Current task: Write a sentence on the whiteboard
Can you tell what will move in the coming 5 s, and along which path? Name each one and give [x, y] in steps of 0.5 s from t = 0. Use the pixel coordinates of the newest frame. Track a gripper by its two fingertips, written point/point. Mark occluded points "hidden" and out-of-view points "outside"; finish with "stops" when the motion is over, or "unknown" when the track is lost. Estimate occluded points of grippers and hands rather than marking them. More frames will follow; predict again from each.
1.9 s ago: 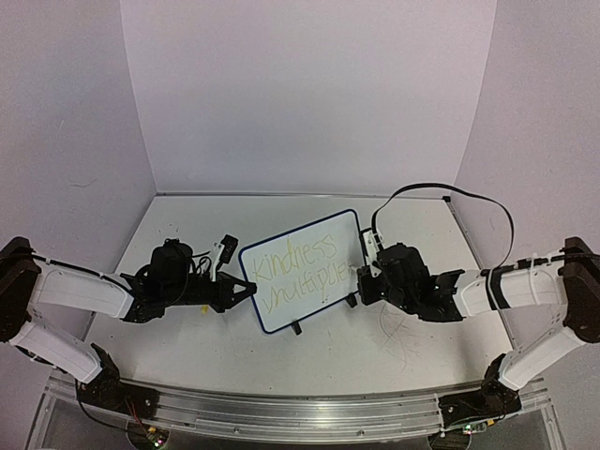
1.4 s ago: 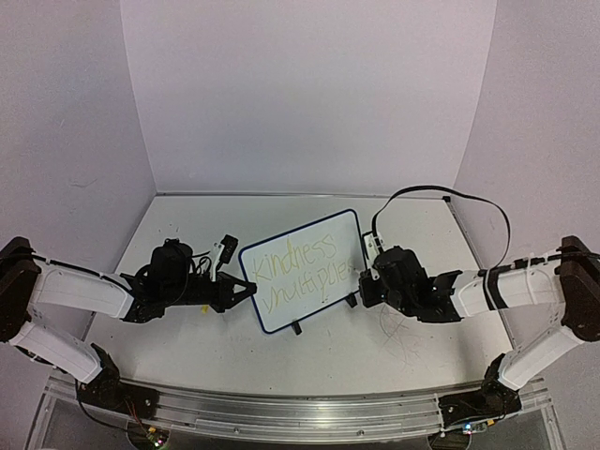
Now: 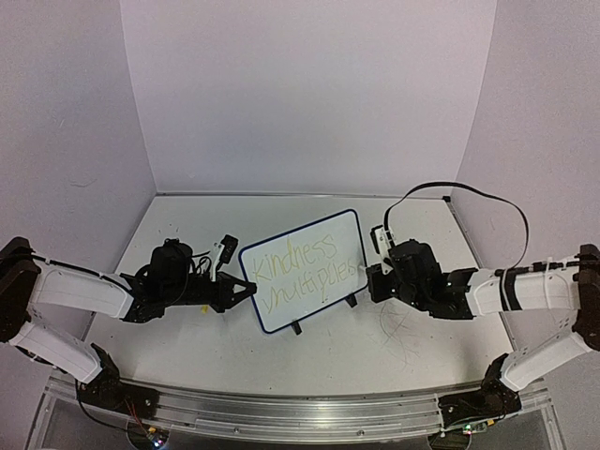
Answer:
white marker pen: [378, 271] [376, 278] [376, 278] [388, 269] [398, 245] [389, 237] [387, 237] [387, 237] [361, 217] [324, 212] [303, 222]
yellow marker cap: [205, 305] [205, 305] [205, 305] [205, 305] [205, 305] hidden hidden hidden [199, 198] [255, 225] hidden
robot's left gripper: [253, 288]/[254, 289] [253, 288]/[254, 289] [253, 288]/[254, 289] [249, 288]/[253, 289] [226, 265]/[239, 268] [198, 304]/[217, 303] [197, 306]/[214, 307] [201, 304]/[204, 304] [191, 206]/[194, 206] [257, 227]/[259, 231] [259, 229]/[260, 233]
robot's right gripper: [368, 271]/[370, 270] [367, 276]/[369, 276] [368, 277]/[370, 276] [377, 266]/[379, 266] [390, 244]/[392, 244] [383, 234]/[384, 233] [381, 235]/[382, 234] [381, 234]/[383, 233] [364, 219]/[365, 218] [319, 213]/[320, 212] [299, 223]/[300, 223]

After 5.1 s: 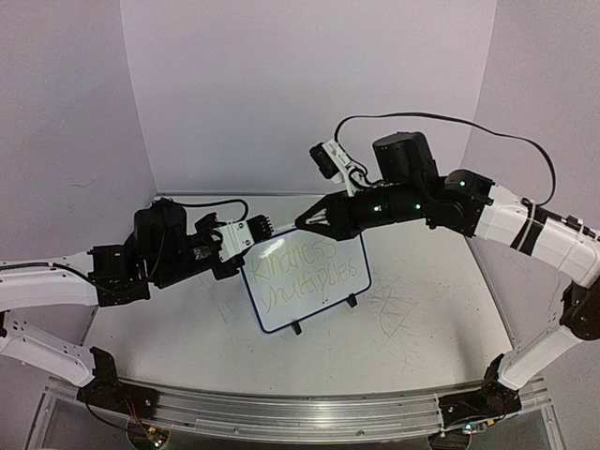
white marker pen: [300, 224] [299, 225] [298, 225] [297, 227] [291, 231] [287, 233] [281, 233] [253, 227] hidden hidden [213, 303]
yellow marker cap: hidden hidden hidden hidden hidden hidden hidden [239, 255] hidden hidden [212, 322]
robot's left gripper: [259, 229]/[260, 234] [259, 229]/[261, 234] [260, 231]/[262, 235] [262, 233]/[263, 238] [264, 238]/[266, 242] [269, 239]/[271, 243] [269, 245]/[271, 249] [216, 256]/[219, 258] [192, 300]/[195, 299] [196, 320]/[199, 320] [190, 293]/[206, 290]
robot's right gripper: [299, 223]/[300, 223] [296, 225]/[297, 225] [296, 225]/[297, 225] [296, 225]/[297, 225] [289, 232]/[290, 231] [282, 235]/[283, 235] [287, 224]/[301, 226] [377, 124]/[404, 126] [372, 152]/[407, 147] [387, 151]/[421, 146] [420, 137]/[456, 135]

